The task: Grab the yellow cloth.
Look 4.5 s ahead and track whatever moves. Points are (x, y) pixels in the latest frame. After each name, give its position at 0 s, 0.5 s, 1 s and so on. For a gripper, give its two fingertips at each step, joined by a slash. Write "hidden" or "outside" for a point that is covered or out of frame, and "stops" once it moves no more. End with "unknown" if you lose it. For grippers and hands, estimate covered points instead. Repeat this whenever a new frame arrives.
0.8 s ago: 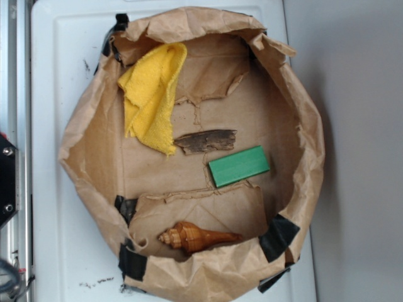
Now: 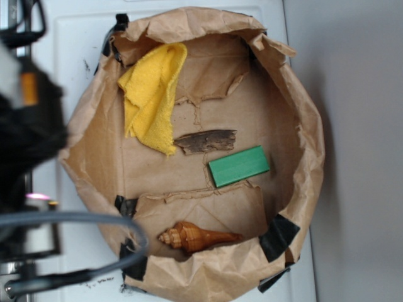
black robot gripper: outside (132, 132)/(205, 187) (140, 85)/(215, 137) (146, 81)/(222, 131) (148, 99)/(208, 141) (154, 106)/(204, 142) (159, 97)/(206, 131) (155, 87)/(196, 116) (160, 94)/(184, 111) (161, 96)/(173, 105)

